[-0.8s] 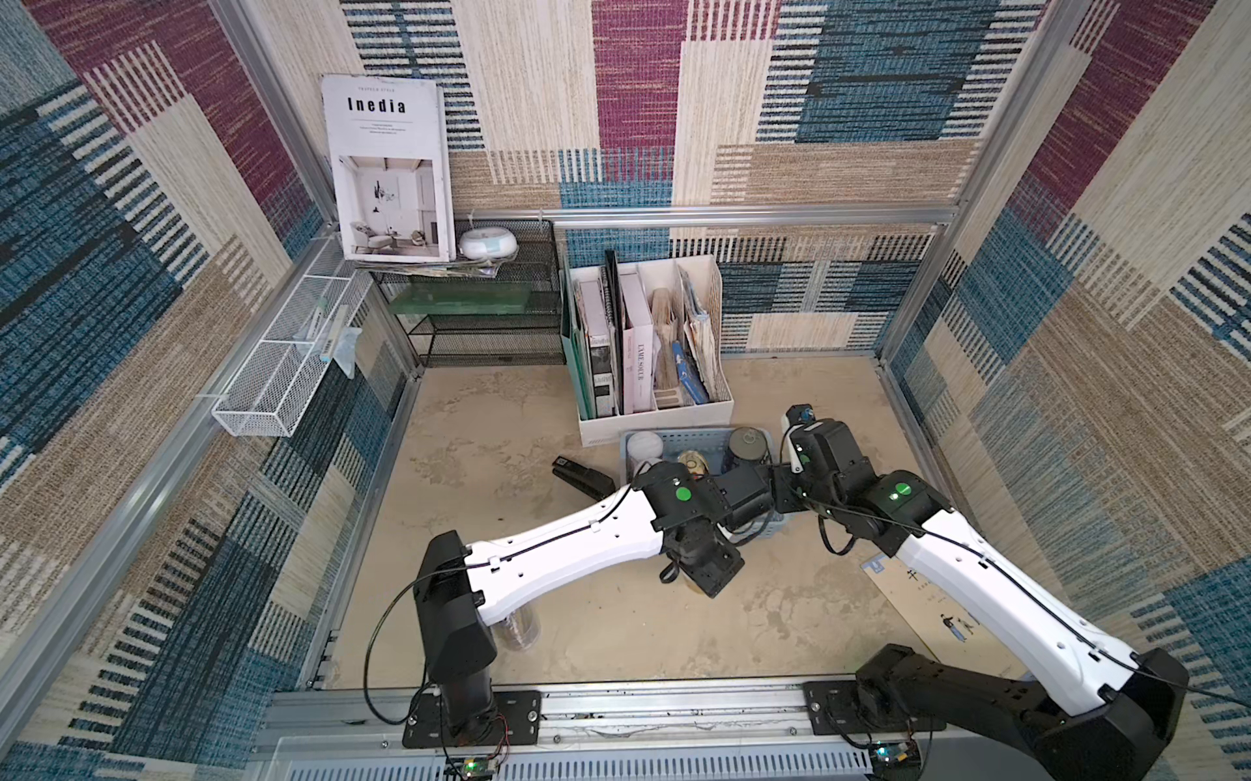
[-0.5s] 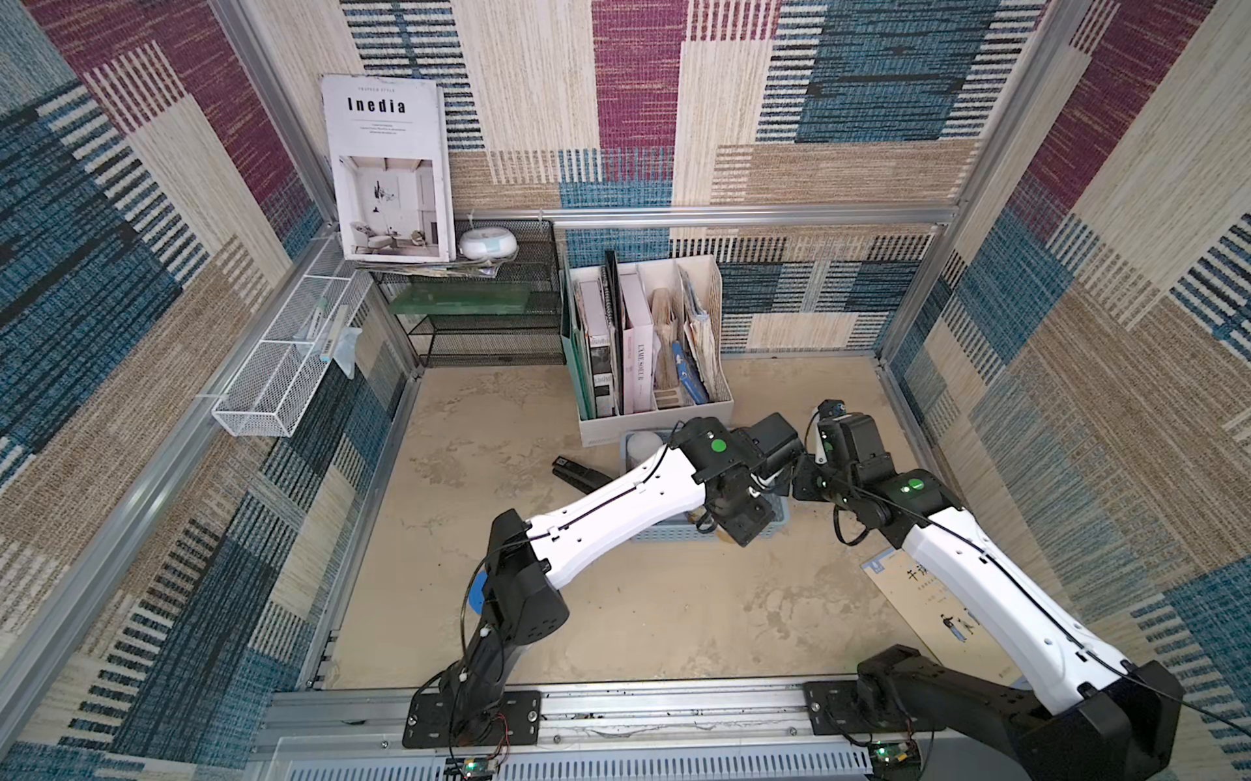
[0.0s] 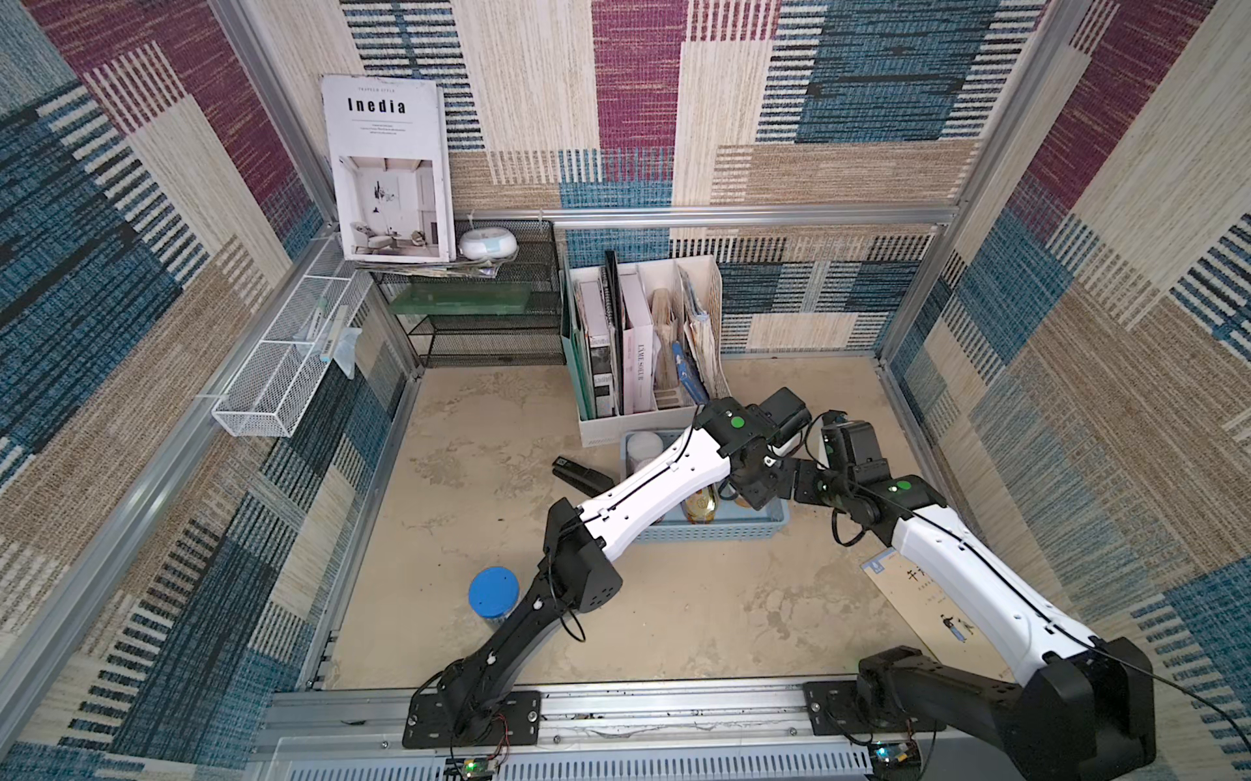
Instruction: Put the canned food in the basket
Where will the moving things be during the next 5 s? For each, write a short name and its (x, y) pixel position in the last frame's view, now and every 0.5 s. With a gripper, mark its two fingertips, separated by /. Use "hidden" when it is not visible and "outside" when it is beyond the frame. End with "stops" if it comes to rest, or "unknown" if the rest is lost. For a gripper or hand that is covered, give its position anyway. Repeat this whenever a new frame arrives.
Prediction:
pencil tube with blue lid: (504, 609) (504, 609) (504, 609) (504, 609) (504, 609) (504, 609) (504, 609) (504, 609) (506, 602) (521, 627) (531, 626)
robot's left gripper: (736, 469)/(765, 496) (740, 480)/(766, 506) (737, 492)/(762, 518) (736, 483)/(772, 520) (735, 474)/(774, 511) (677, 422)/(729, 463) (477, 437)/(547, 454) (420, 486)/(483, 468) (429, 487)/(484, 470) (446, 475)/(498, 461) (463, 467)/(512, 460)
robot's right gripper: (778, 474)/(830, 481) (797, 473)/(849, 485) (796, 481)/(847, 493) (797, 482)/(848, 494) (798, 478)/(849, 490) (814, 445)/(869, 454) (828, 434)/(887, 439) (838, 441)/(895, 449) (829, 452)/(884, 459) (825, 464)/(880, 468) (816, 463)/(869, 465)

